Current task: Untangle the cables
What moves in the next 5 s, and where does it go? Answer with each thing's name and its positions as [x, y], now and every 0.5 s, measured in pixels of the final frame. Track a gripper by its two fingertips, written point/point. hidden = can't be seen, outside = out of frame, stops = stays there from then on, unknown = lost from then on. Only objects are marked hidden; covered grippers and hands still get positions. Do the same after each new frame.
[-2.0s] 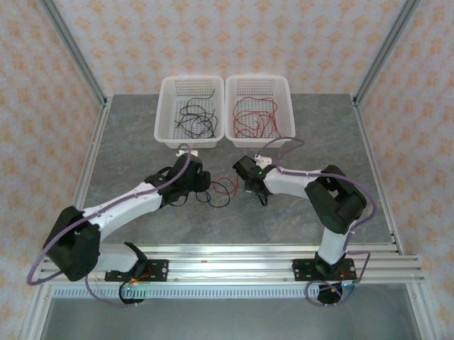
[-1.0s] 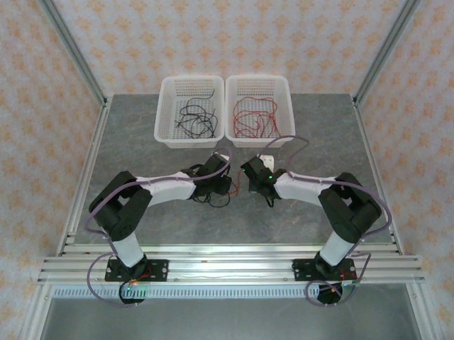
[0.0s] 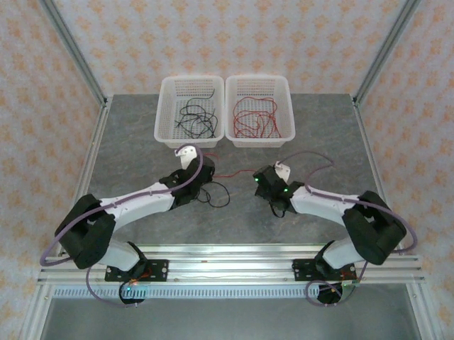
red cable: [226, 169] [224, 167] [223, 164] [222, 161] [238, 143] [253, 110] [259, 111] [257, 119] [253, 123] stops
robot's left gripper: [198, 164]/[198, 164] [192, 148]/[192, 148] [190, 112]/[190, 112] [189, 98]/[197, 94] [163, 98]/[176, 89] [158, 126]/[171, 119] [158, 141]/[172, 134] [155, 147]/[168, 140] [153, 158]/[166, 150] [156, 166]/[170, 159] [166, 174]/[179, 168]
robot's right gripper: [268, 187]/[268, 187] [258, 195]/[258, 195] [249, 201]/[249, 200] [251, 194]/[251, 194] [265, 121]/[265, 121] [281, 83]/[281, 83] [281, 84]/[281, 84] [270, 102]/[270, 102] [264, 123]/[265, 123] [260, 119]/[271, 123] [261, 114]/[273, 119]

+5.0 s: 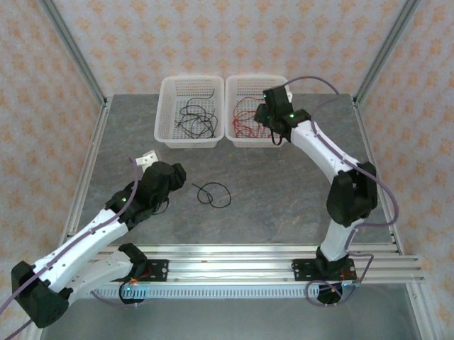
black cable: [213, 195] [213, 195] [213, 195] [213, 195] [211, 197] [210, 198] [211, 191] [211, 187] [210, 183] [211, 179] [210, 179]
robot's left gripper: [165, 174]/[178, 168] [179, 189]/[192, 184] [190, 186]/[202, 181] [194, 184]/[205, 180] [198, 182]/[199, 181] [199, 180]/[199, 180] [206, 162]/[206, 162] [206, 160]/[206, 160] [204, 154]/[204, 154] [204, 148]/[204, 148] [197, 121]/[197, 121]
robot's right gripper: [261, 114]/[274, 119] [258, 140]/[271, 143] [264, 150]/[276, 152] [266, 153]/[279, 155] [271, 157]/[284, 160] [262, 176]/[274, 178] [229, 192]/[240, 192] [210, 197]/[221, 195] [225, 184]/[235, 184] [217, 184]/[223, 184] [220, 184]/[221, 184]

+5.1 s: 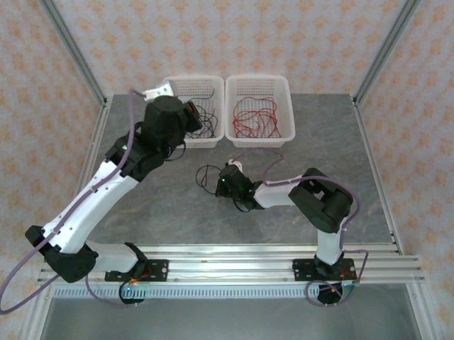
black cable: [209, 179] [211, 176] [213, 170] [214, 167] [216, 164] [216, 161] [216, 160] [228, 144] [202, 108] [190, 99] [192, 113]
robot's left gripper: [192, 107]/[192, 107] [188, 118]/[191, 117] [189, 155]/[197, 154] [191, 157]/[201, 157] [197, 160]/[207, 160] [188, 154]/[197, 153] [166, 154]/[167, 153] [136, 167]/[151, 158] [126, 173]/[142, 163] [124, 173]/[142, 161] [128, 171]/[146, 161]
robot's right gripper: [220, 184]/[221, 184] [222, 182]/[223, 182] [226, 167]/[226, 167] [227, 165]/[228, 165] [228, 163]/[228, 163] [232, 158]/[232, 158] [245, 156]/[245, 156] [240, 135]/[240, 135] [222, 102]/[222, 102] [205, 85]/[205, 85] [201, 102]/[201, 102]

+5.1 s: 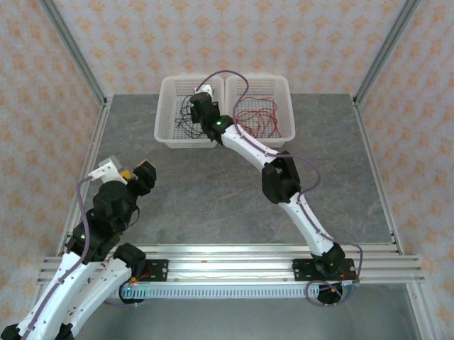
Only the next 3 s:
robot's left gripper: [128, 171]/[147, 162] [128, 171]/[148, 161] [114, 160]/[139, 144] [106, 184]/[128, 167] [109, 173]/[133, 159] [120, 158]/[146, 150] [128, 158]/[153, 153]
robot's right gripper: [202, 105]/[202, 105] [199, 110]/[211, 108] [223, 106]/[250, 104] [295, 139]/[322, 145] [315, 162]/[339, 172] [311, 153]/[334, 160] [309, 153]/[333, 159]

